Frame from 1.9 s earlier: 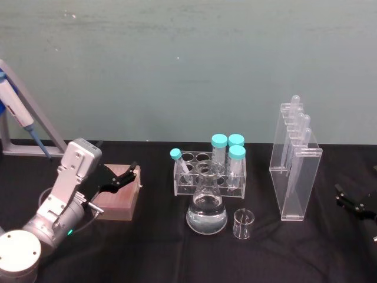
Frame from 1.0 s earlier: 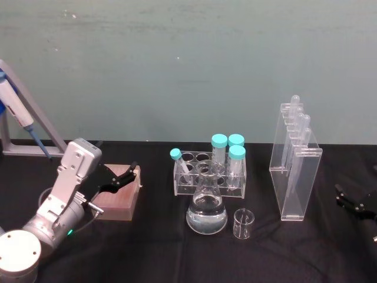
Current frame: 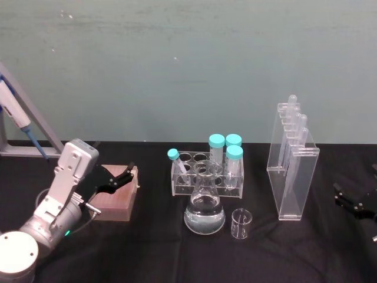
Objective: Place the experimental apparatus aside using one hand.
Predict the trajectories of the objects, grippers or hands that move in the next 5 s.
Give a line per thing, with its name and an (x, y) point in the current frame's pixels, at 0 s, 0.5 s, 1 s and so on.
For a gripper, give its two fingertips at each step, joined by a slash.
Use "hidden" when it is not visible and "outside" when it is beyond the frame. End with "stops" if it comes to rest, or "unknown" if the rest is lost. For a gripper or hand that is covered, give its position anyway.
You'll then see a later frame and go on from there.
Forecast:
robot's right gripper: (341, 189)/outside (344, 196)/outside (324, 201)/(363, 179) (311, 179)/(351, 161) (296, 165)/(337, 151) (292, 155)/(334, 144) (290, 151)/(332, 142) (289, 148)/(331, 141) (286, 148)/(327, 142) (287, 147)/(327, 142) (284, 146)/(324, 141)

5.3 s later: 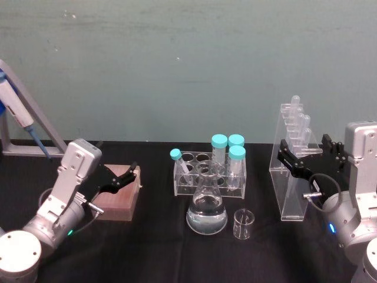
robot's right gripper: (285, 146)/(325, 140) (283, 145)/(323, 140) (283, 144)/(322, 139) (284, 144)/(323, 140) (282, 144)/(321, 139) (279, 145)/(318, 139) (278, 145)/(317, 140) (279, 145)/(318, 140) (280, 145)/(318, 140) (281, 145)/(317, 140) (287, 143)/(310, 140)

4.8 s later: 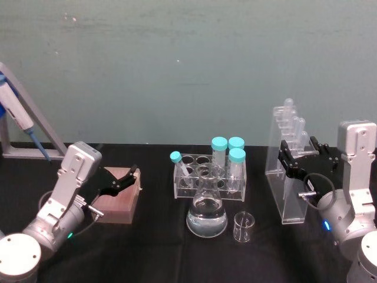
clear acrylic dropper rack: (292, 163) (290, 164) (290, 162) (291, 160) (293, 159) (296, 158) (301, 157) (308, 156) (316, 154) (325, 153) (335, 152)
robot's right gripper: (285, 144)/(312, 140) (287, 143)/(310, 140) (287, 143)/(310, 140) (288, 142)/(312, 139) (292, 139)/(315, 136) (295, 138)/(318, 135) (300, 136)/(324, 134) (308, 135)/(332, 132) (316, 134)/(341, 131) (325, 132)/(350, 130) (334, 130)/(359, 128)

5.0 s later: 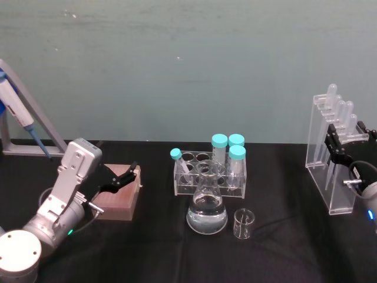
clear acrylic dropper rack: (335, 152) (345, 151) (356, 150) (364, 151) (369, 151) (373, 152) (375, 153) (376, 152) (374, 154) (373, 158) (374, 160)
robot's right gripper: (334, 130)/(359, 128) (345, 129)/(370, 127) (355, 128)/outside (364, 128)/outside (371, 128)/outside outside outside outside outside outside outside

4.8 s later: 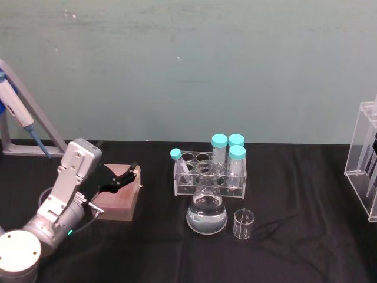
robot's right gripper: outside outside outside outside outside outside (375, 142)/outside (374, 142)/outside (374, 142)/outside (373, 143)/outside outside

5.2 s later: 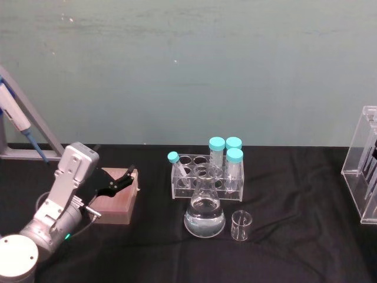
robot's right gripper: outside outside outside (367, 146)/outside (334, 153)/(374, 136) (312, 167)/(345, 146) (297, 177)/(325, 154) (285, 188)/(310, 164) (273, 198)/(295, 173) (261, 207)/(281, 181) (250, 213)/(268, 185)

